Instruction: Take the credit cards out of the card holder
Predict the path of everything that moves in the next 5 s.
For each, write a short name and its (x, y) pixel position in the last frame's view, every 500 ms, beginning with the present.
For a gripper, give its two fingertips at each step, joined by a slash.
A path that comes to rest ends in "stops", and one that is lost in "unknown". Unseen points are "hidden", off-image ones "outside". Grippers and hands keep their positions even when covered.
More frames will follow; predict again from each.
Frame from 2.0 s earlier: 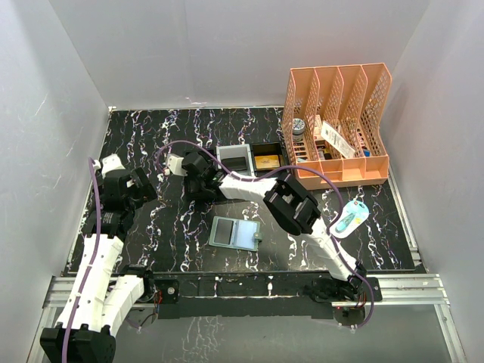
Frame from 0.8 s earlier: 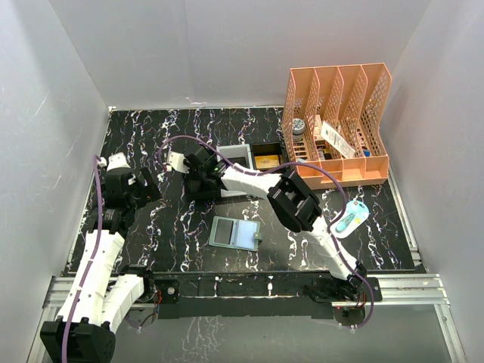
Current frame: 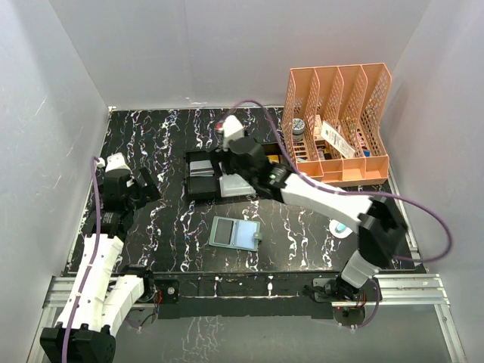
robot's left gripper: (126, 198)/(153, 187) (147, 196)/(172, 188) (199, 217)/(213, 213) (206, 220)/(217, 216) (213, 223)/(222, 221) (215, 232)/(222, 231) (216, 232)/(220, 231) stops
robot's right gripper: (211, 161)/(231, 149) (229, 217)/(246, 218) (229, 228)/(240, 232) (227, 231)/(235, 235) (227, 230)/(234, 234) (229, 229)/(234, 232) (230, 230)/(232, 232) (230, 232)/(231, 232) (231, 232)/(233, 233) stops

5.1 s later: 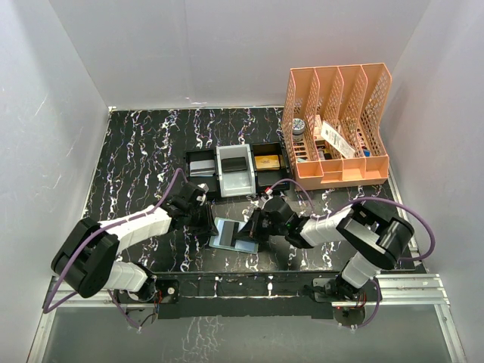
black credit card: (229, 234) (234, 235) (234, 235) (233, 234) (233, 234) (233, 234) (235, 232) (241, 228) (241, 227) (251, 209) (255, 182)
robot's left gripper: (215, 233)/(218, 233) (216, 230)/(223, 229) (224, 236)/(228, 236) (223, 236)/(226, 236) (223, 236)/(226, 236) (221, 236)/(223, 235) (220, 236)/(222, 236) (217, 236)/(221, 235) (208, 223)/(220, 222) (169, 196)/(196, 192) (150, 196)/(178, 190)
robot's right gripper: (236, 236)/(237, 236) (240, 237)/(241, 238) (240, 237)/(241, 238) (236, 235)/(239, 237) (235, 231)/(237, 232) (234, 232)/(236, 234) (234, 232)/(235, 232) (240, 228)/(241, 228) (239, 227)/(240, 227) (245, 214)/(246, 213) (262, 188)/(263, 188)

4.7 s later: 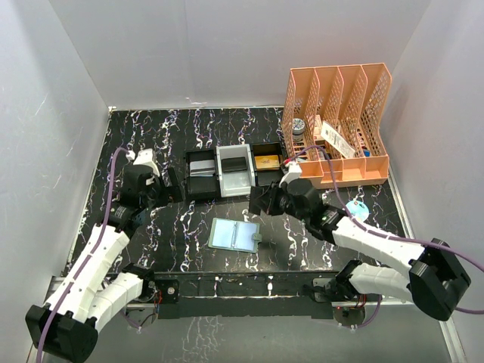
black credit card: (256, 200) (253, 167) (235, 167) hidden hidden hidden hidden hidden hidden (234, 164) (234, 164)
robot's left gripper: (156, 194)/(183, 188) (148, 196)/(176, 190) (145, 197)/(173, 190) (144, 198)/(172, 191) (144, 198)/(172, 191) (143, 198)/(172, 191) (144, 199)/(172, 192) (143, 199)/(172, 192) (144, 200)/(172, 192) (145, 199)/(173, 192) (157, 196)/(184, 191)
robot's right gripper: (254, 200)/(256, 200) (252, 169)/(253, 168) (237, 171)/(238, 169) (230, 163)/(231, 162) (233, 165)/(234, 163) (235, 160)/(235, 159) (234, 166)/(236, 159) (231, 168)/(235, 156) (224, 154)/(232, 141) (231, 160)/(255, 150) (239, 202)/(255, 200)

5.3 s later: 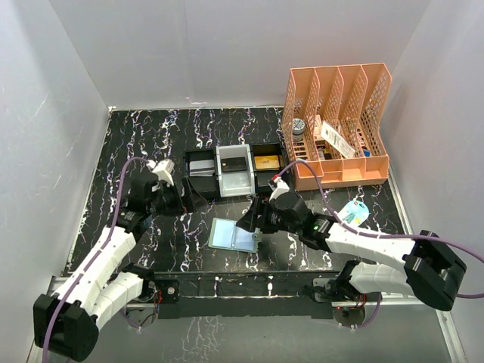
green card holder with blue sleeves: (234, 235) (234, 235) (238, 236) (243, 236) (247, 236) (248, 236) (249, 236) (248, 236) (244, 237) stops
robot's left gripper: (186, 205)/(206, 201) (210, 227)/(226, 224) (212, 229)/(227, 225) (216, 231)/(230, 228) (221, 236)/(236, 234) (228, 234)/(239, 233) (231, 234)/(237, 233) (233, 234)/(234, 233) (227, 235)/(228, 235) stops
robot's right gripper: (237, 222)/(251, 223) (238, 238)/(250, 238) (243, 234)/(256, 235) (248, 234)/(261, 235) (254, 235)/(268, 236) stops

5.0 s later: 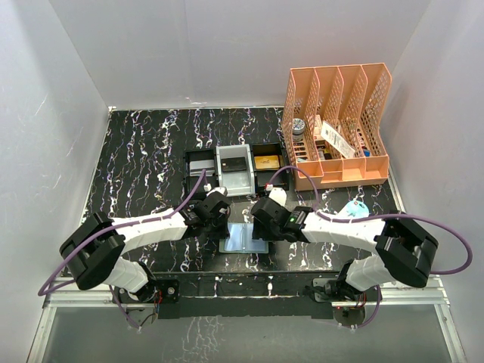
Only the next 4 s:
robot's left gripper: (228, 235)/(229, 235) (228, 235)/(229, 235) (230, 236)/(231, 236) (230, 236)/(231, 236) (223, 235)/(225, 235) (194, 217)/(222, 217) (143, 184)/(172, 174) (115, 169)/(147, 157) unknown
robot's right gripper: (253, 234)/(266, 235) (254, 235)/(266, 236) (247, 235)/(255, 235) (242, 239)/(245, 239) (251, 235)/(258, 235) (250, 200)/(276, 200) (290, 164)/(320, 167) (306, 135)/(338, 133) unknown

